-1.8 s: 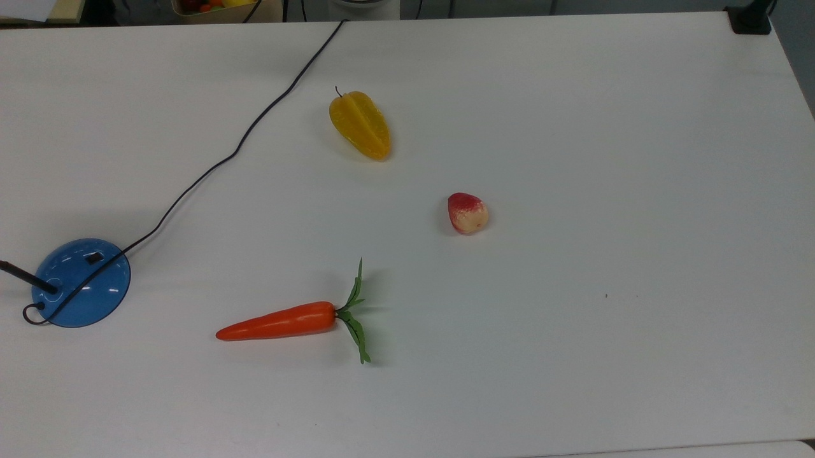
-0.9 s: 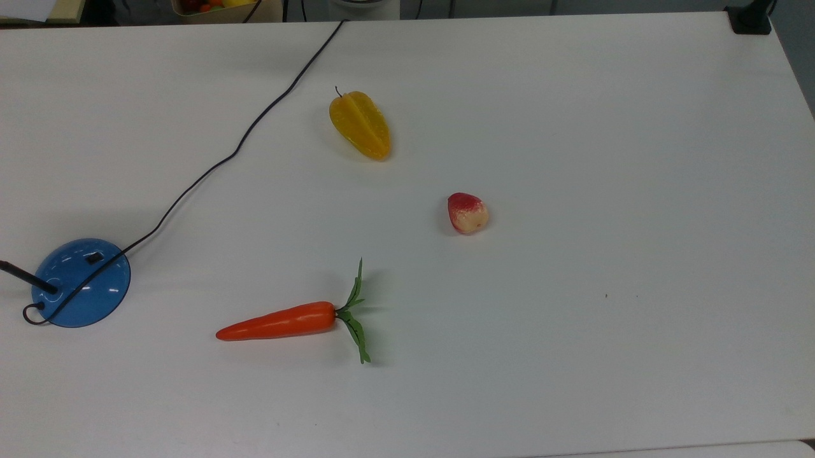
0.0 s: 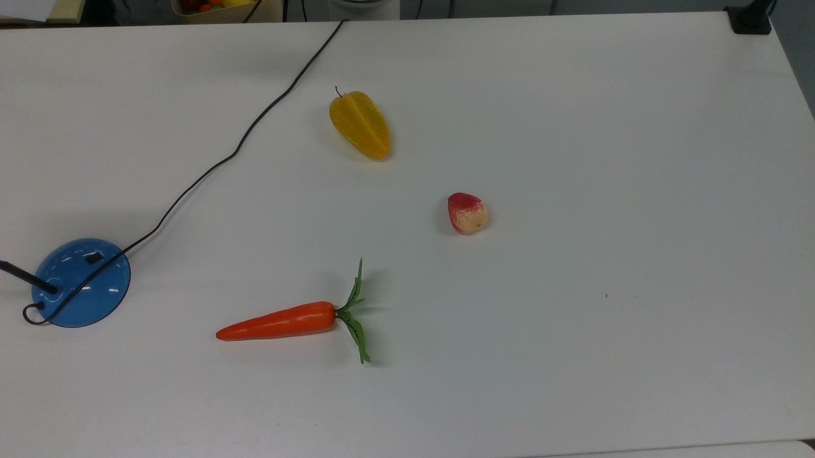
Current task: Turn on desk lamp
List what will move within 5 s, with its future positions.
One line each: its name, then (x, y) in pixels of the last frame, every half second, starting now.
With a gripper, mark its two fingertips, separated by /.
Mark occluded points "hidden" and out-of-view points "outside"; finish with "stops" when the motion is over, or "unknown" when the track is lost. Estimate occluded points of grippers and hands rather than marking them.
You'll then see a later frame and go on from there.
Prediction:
gripper: outside outside (133, 10)/(195, 20) (99, 26)/(156, 46) (68, 26)/(119, 52) (74, 77)/(116, 108) (75, 131)/(116, 164) (66, 169)/(101, 201) (63, 205)/(73, 216) (71, 237)/(72, 238) (78, 249)/(78, 249)

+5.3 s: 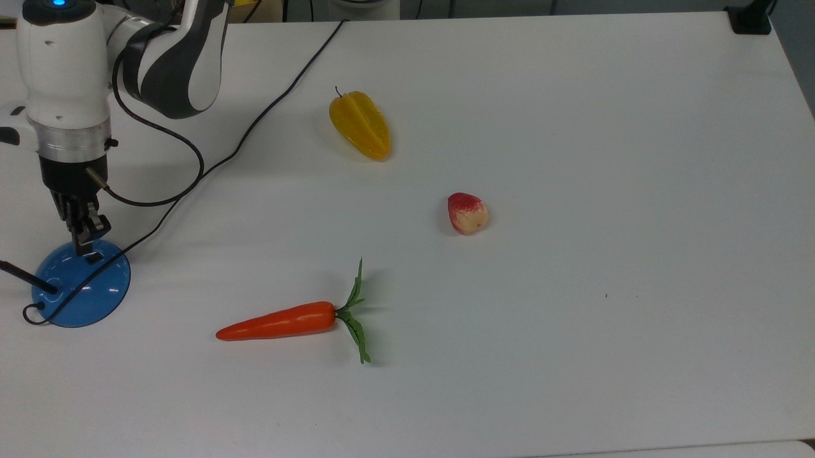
gripper: (83, 252)/(84, 252) (94, 259)/(94, 259) (93, 269)/(93, 270) (88, 268)/(88, 269) (80, 267)/(80, 267) (83, 265)/(83, 266) (85, 265)/(85, 265) (87, 263)/(87, 263) (87, 256)/(88, 256) (93, 255)/(94, 255) (95, 255)/(95, 255)

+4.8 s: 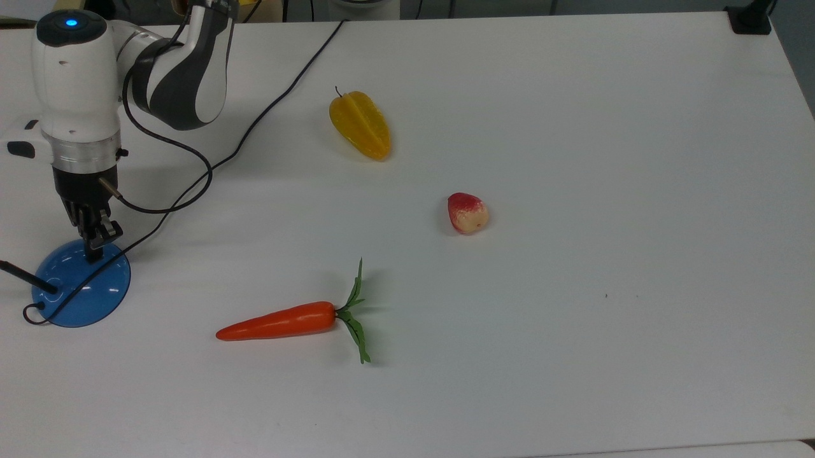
gripper: (95, 255)/(95, 255) (95, 255)/(95, 255) (92, 254)/(93, 254) (87, 252)/(87, 252) (79, 250)/(79, 251) (79, 252)/(79, 252) (83, 257)/(83, 257) (81, 258)/(82, 259) (81, 260)/(81, 261) (79, 254)/(79, 254) (104, 210)/(105, 211)

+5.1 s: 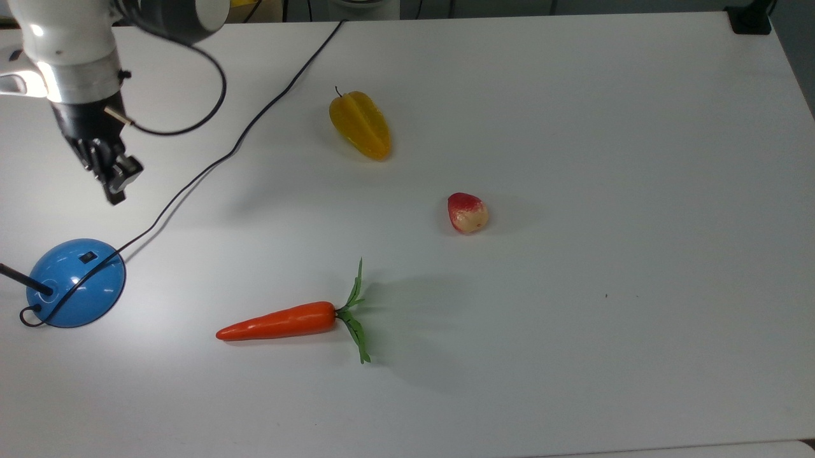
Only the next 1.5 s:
gripper: (116, 201)/(116, 201) (206, 92)/(208, 93) (209, 18)/(253, 19) outside

